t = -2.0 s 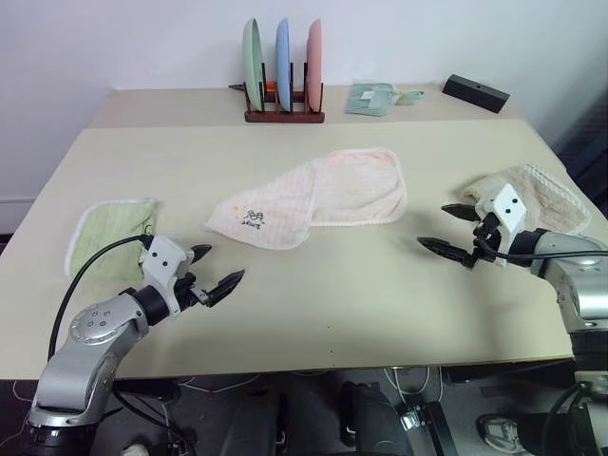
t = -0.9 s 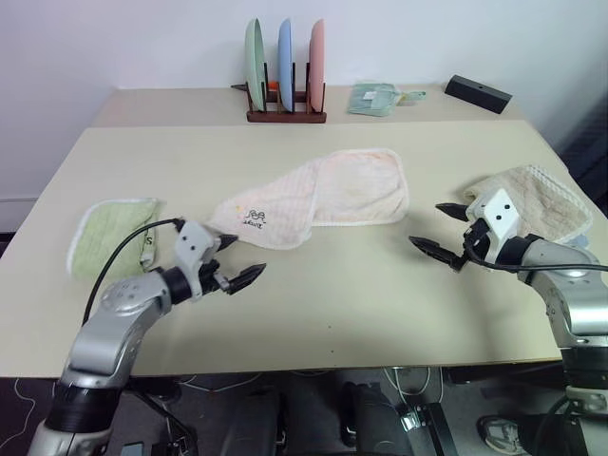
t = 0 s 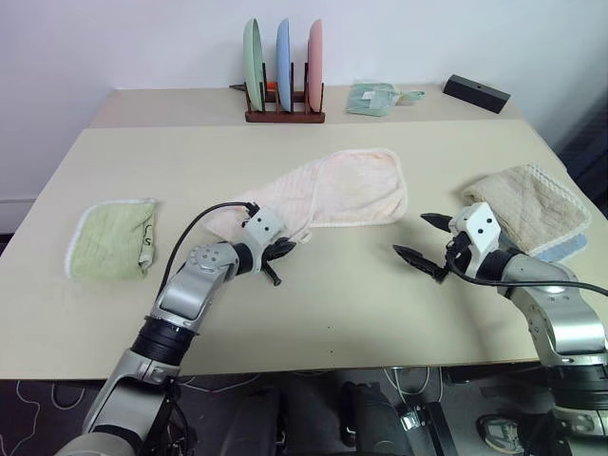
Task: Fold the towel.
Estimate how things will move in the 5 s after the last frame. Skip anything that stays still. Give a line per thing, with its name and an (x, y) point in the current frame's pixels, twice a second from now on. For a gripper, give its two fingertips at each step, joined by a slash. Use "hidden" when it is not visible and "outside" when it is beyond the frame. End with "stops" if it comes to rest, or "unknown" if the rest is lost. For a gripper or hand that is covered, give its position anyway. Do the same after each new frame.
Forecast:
pale pink towel: (316, 198) (305, 215) (288, 247) (281, 260) (281, 258) (288, 247) (295, 202) (308, 224) (316, 272) (311, 266) (315, 260)
left gripper: (289, 238)/(296, 243) (282, 270)/(289, 276) (246, 319)/(253, 328) (233, 337)/(240, 345) (230, 321)/(238, 328) (208, 240)/(217, 244) (185, 203)/(194, 207) (186, 238)/(195, 243) (192, 293)/(200, 300) (184, 262)/(197, 270) (176, 256)/(201, 275)
right gripper: (420, 215)/(392, 246) (419, 200)/(391, 231) (407, 182)/(389, 219) (385, 175)/(380, 204) (375, 190)/(379, 197) (414, 194)/(419, 200) (429, 169)/(433, 176) (442, 217)/(444, 222) (449, 259)/(451, 266) (422, 210)/(424, 221) (416, 189)/(414, 215)

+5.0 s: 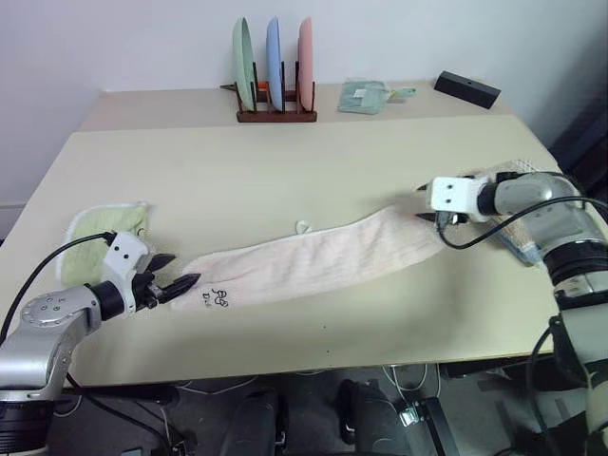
pale pink towel: (315, 260) (313, 260) (313, 260) (318, 259) (339, 253) (358, 253) (353, 257) stops
left gripper: (176, 256)/(201, 275) (169, 192)/(207, 213) (278, 237)/(297, 281) (285, 244)/(303, 288) (279, 245)/(298, 287) (276, 237)/(295, 278) (274, 241)/(293, 282) (270, 247)/(291, 287) (264, 272)/(290, 305) (262, 293)/(291, 311) (270, 294)/(294, 288)
right gripper: (416, 189)/(414, 215) (465, 194)/(440, 228) (416, 267)/(409, 259) (422, 236)/(418, 230) (443, 226)/(441, 224) (423, 209)/(425, 217) (410, 233)/(406, 260) (407, 251)/(398, 286) (389, 248)/(382, 268) (389, 212)/(375, 231) (380, 203)/(363, 236)

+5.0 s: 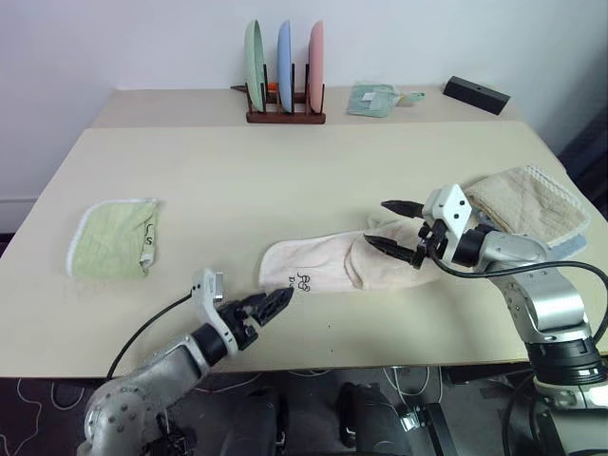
pale pink towel: (350, 260) (350, 260) (327, 254) (303, 248) (316, 250) (316, 250) (315, 251) (311, 254) (310, 253) (317, 255) (306, 239)
left gripper: (270, 294)/(294, 288) (277, 270)/(285, 266) (269, 242)/(274, 242) (293, 214)/(297, 215) (344, 262)/(349, 265) (315, 246)/(320, 249) (286, 231)/(291, 234) (287, 247)/(291, 250) (260, 240)/(283, 248) (277, 254)/(295, 256) (285, 240)/(291, 239)
right gripper: (380, 203)/(363, 236) (372, 236)/(360, 272) (374, 237)/(362, 273) (376, 236)/(363, 270) (377, 240)/(363, 270) (356, 222)/(349, 240) (335, 205)/(334, 210) (324, 246)/(323, 250) (352, 234)/(343, 262) (365, 238)/(355, 272) (372, 249)/(363, 283)

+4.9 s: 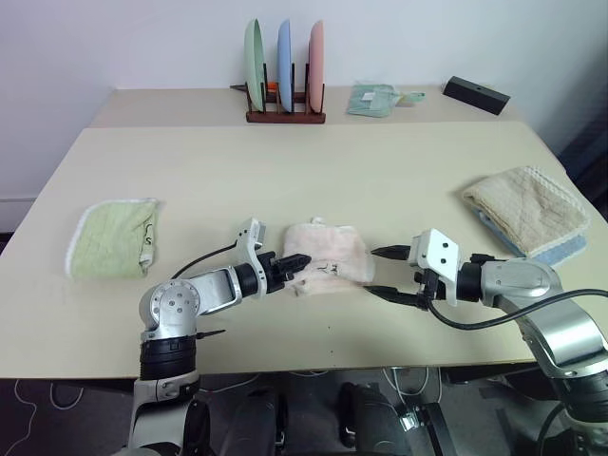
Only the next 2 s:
pale pink towel: (327, 257) (221, 166) (81, 239) (84, 241) (86, 242)
left gripper: (305, 258)/(312, 257) (203, 168)/(207, 164) (67, 258)/(67, 251) (82, 267)/(82, 241) (112, 297)/(120, 283)
right gripper: (371, 252)/(362, 286) (377, 239)/(369, 274) (371, 234)/(363, 268) (371, 231)/(363, 265) (376, 229)/(369, 263)

